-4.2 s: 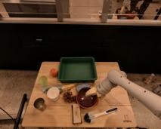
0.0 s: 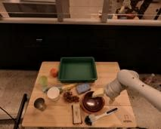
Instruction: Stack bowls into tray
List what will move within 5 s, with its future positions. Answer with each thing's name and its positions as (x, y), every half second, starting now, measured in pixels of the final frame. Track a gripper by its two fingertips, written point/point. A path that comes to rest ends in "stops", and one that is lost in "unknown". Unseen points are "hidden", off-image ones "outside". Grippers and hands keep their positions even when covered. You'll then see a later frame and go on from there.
dark red bowl: (93, 102) (93, 102) (93, 102) (93, 102) (93, 102) (93, 102) (93, 102) (92, 101) (92, 98) (92, 96) (91, 92)
robot's right gripper: (108, 103)/(93, 97) (109, 105)/(94, 99) (109, 107)/(94, 100) (110, 108)/(95, 100) (110, 109)/(95, 101) (108, 107)/(93, 99) (107, 106)/(93, 99) (102, 103)/(97, 101) (100, 101)/(100, 101) (101, 99)/(100, 99) (100, 96)/(99, 95)

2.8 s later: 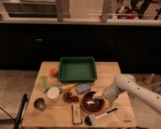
dark red bowl: (93, 102) (93, 102) (92, 99) (92, 97) (91, 94) (90, 90) (85, 81) (82, 74) (80, 68) (78, 64) (78, 64)
robot's right gripper: (108, 106)/(93, 99) (104, 104)/(95, 100) (101, 102)/(100, 101) (101, 100)/(100, 100) (101, 97)/(100, 97) (99, 92)/(98, 92) (95, 83)/(94, 83) (91, 76)/(90, 75) (88, 70)/(87, 69) (86, 67)/(85, 67) (87, 68)/(83, 65)

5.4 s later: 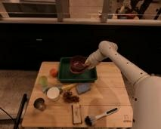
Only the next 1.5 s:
dark red bowl: (79, 64) (82, 69) (84, 71) (86, 71)
robot's right gripper: (90, 70)/(81, 65) (92, 72)/(80, 64) (92, 72)/(80, 64) (92, 69)/(79, 61)

